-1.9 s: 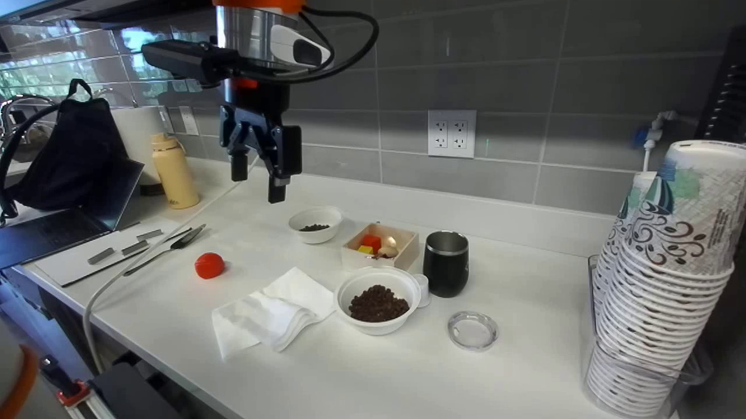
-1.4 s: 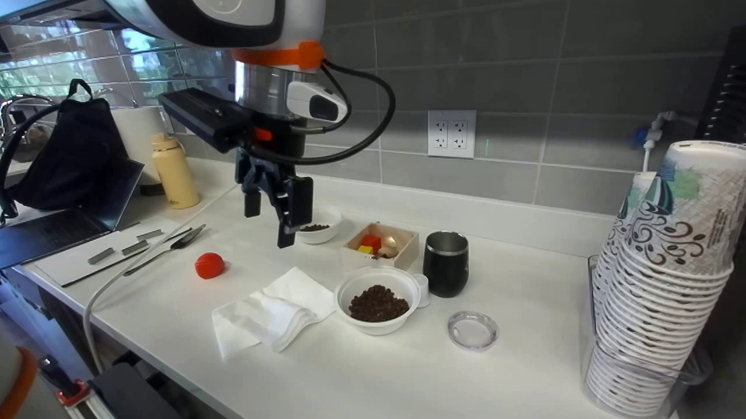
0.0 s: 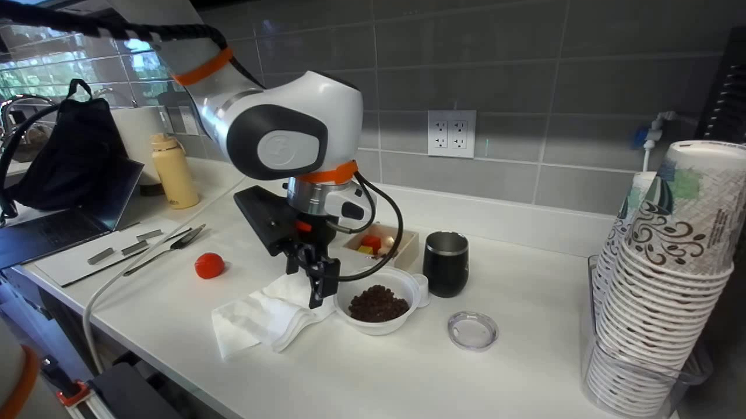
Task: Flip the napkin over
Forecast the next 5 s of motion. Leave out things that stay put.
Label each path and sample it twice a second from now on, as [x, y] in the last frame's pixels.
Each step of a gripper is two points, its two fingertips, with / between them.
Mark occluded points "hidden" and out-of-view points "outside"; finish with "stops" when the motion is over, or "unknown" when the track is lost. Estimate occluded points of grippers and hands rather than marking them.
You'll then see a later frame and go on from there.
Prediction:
white paper napkin: [272, 313] [272, 313] [264, 313] [227, 327] [185, 342] [151, 350] [148, 318] [148, 259] [181, 219] [194, 241] [203, 274]
gripper: [315, 305]/[292, 274] [302, 320]/[283, 287] [296, 327]/[284, 303] [302, 304]/[299, 301] [251, 308]/[250, 307] [190, 298]/[190, 298] [188, 262]/[188, 262] [180, 208]/[179, 207] [215, 171]/[214, 170] [240, 200]/[239, 199] [247, 260]/[246, 259]

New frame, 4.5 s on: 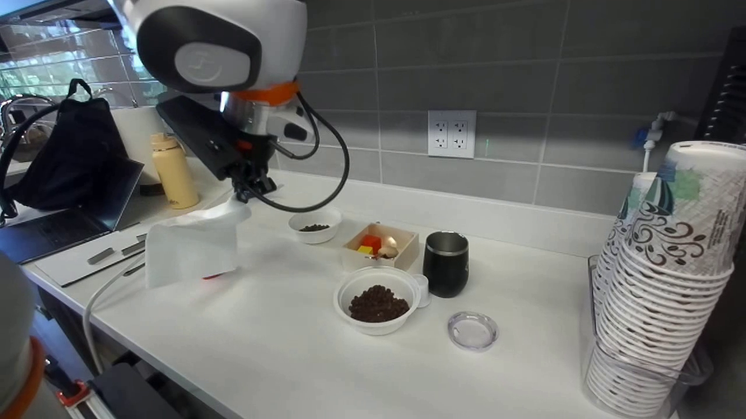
white paper napkin: [195, 243] [203, 276] [236, 289] [251, 297] [252, 302] stops
gripper: [241, 204]/[240, 203] [248, 263]/[248, 262] [294, 284]/[293, 284] [304, 308]/[304, 307] [315, 310]/[300, 301] [329, 300]/[298, 290] [275, 256]/[243, 251] [209, 249]/[175, 241] [231, 260]/[198, 250] [248, 294]/[216, 282] [251, 328]/[218, 314]

